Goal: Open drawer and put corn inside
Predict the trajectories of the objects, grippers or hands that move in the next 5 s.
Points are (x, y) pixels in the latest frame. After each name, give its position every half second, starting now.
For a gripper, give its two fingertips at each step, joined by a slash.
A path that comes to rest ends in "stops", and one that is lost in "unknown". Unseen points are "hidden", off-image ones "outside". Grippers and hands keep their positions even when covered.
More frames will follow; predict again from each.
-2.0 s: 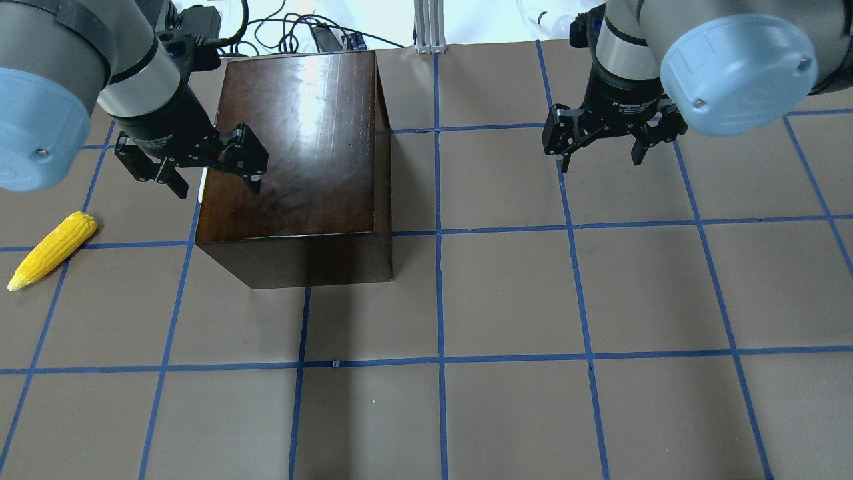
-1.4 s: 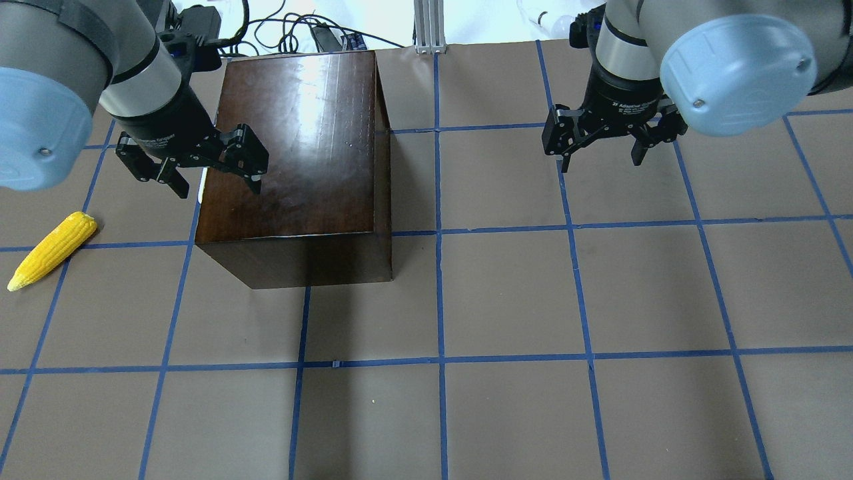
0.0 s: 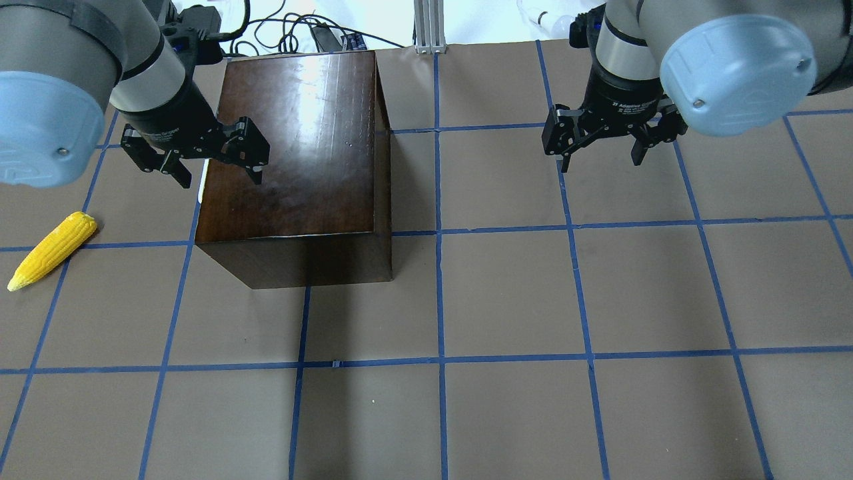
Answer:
robot's left gripper: (193, 183)/(258, 179) (192, 184)/(256, 180) (171, 182)/(237, 175) (112, 175)/(179, 163) (63, 178)/(127, 165) (86, 164)/(140, 157) (130, 162)/(172, 153) (153, 164)/(191, 153) (167, 164)/(202, 154) (179, 163)/(212, 154) (187, 169)/(219, 159)

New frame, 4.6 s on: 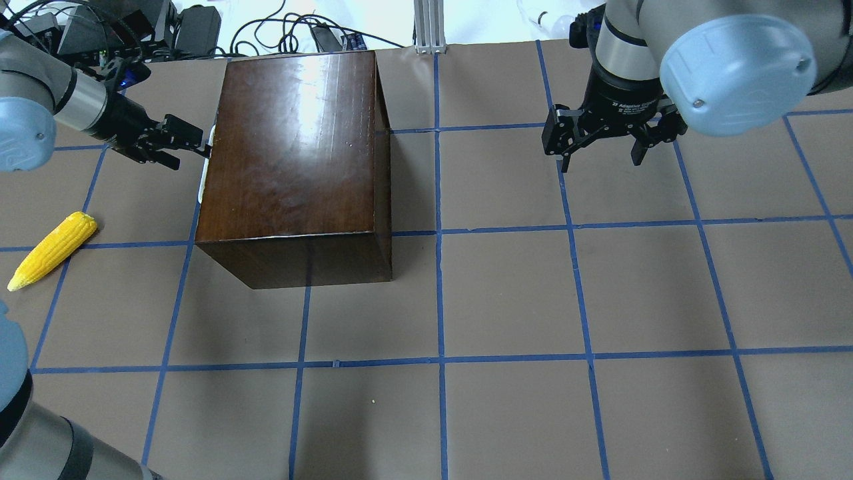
wooden drawer with white handle: (273, 169) (273, 169) (273, 169) (272, 169) (269, 169) (264, 171) (255, 171) (246, 172) (237, 172) (229, 172) (221, 173)
robot's left gripper: (181, 165)/(214, 155) (188, 170)/(220, 160) (192, 175)/(223, 165) (188, 173)/(220, 166) (184, 169)/(215, 163) (174, 166)/(206, 164) (167, 165)/(199, 164) (157, 163)/(190, 164) (146, 165)/(178, 167) (140, 164)/(172, 168) (132, 162)/(164, 168)

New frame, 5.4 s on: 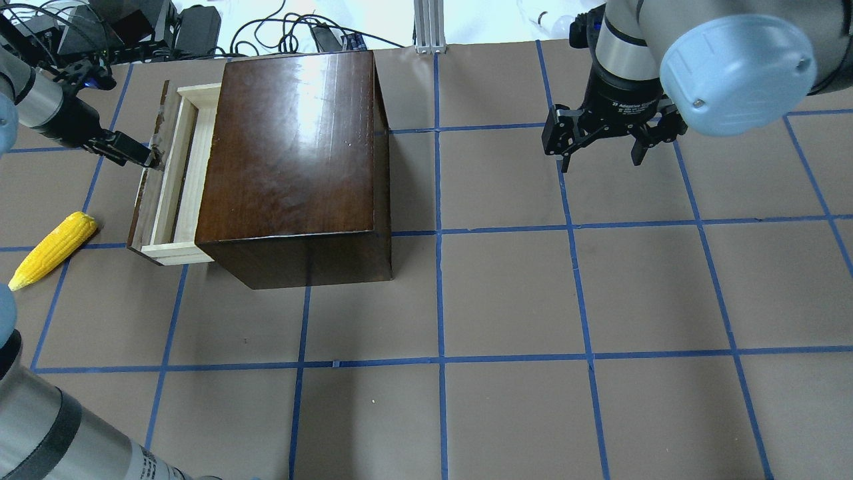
wooden drawer with white handle: (215, 173) (204, 175) (195, 176) stops
robot's left gripper: (126, 163)/(157, 169) (114, 165)/(145, 173) (108, 165)/(139, 173) (95, 160)/(128, 167) (40, 155)/(76, 163) (20, 187)/(50, 200) (32, 212)/(60, 232) (43, 223)/(69, 246) (50, 228)/(74, 251) (50, 233)/(74, 256) (58, 241)/(71, 252)

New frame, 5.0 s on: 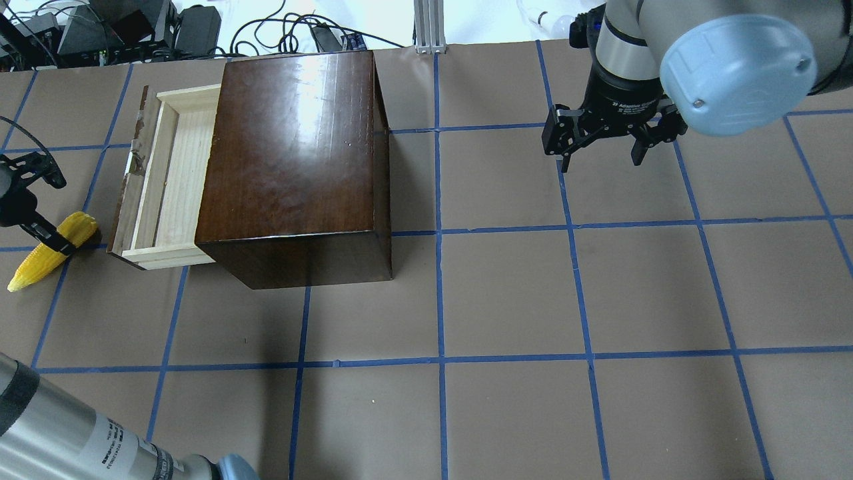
yellow corn cob: (53, 249) (44, 228) (40, 197) (40, 164) (79, 138) (131, 129) (177, 140) (185, 155) (184, 159) (185, 163) (186, 167)
robot's left gripper: (58, 241)/(70, 251) (47, 222)/(61, 230) (42, 189)/(57, 196) (41, 159)/(54, 162) (75, 130)/(90, 130) (140, 121)/(155, 118) (180, 136)/(193, 133) (185, 149)/(198, 146) (187, 155)/(199, 152) (190, 160)/(205, 156) (172, 158)/(213, 148)

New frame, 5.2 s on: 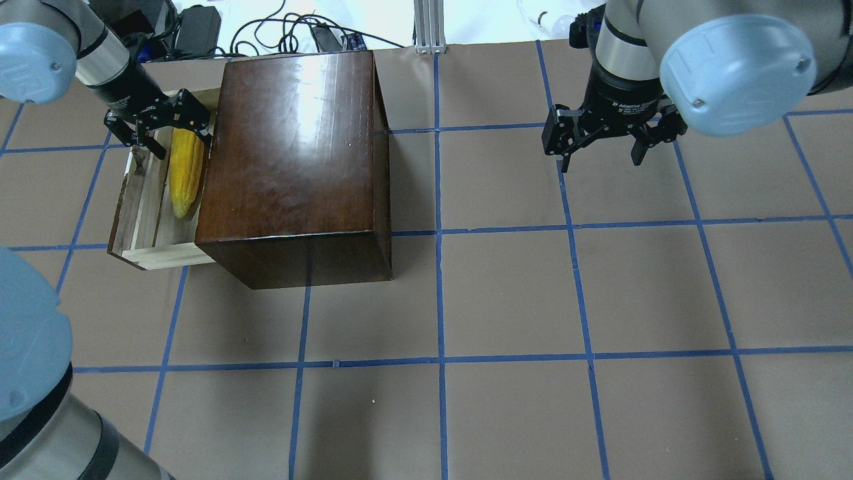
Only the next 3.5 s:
robot's left gripper: (167, 155)/(211, 144) (141, 135)/(190, 126) (126, 106)/(183, 98) (182, 101)/(244, 98) (209, 137)/(274, 131) (204, 164)/(271, 159) stops

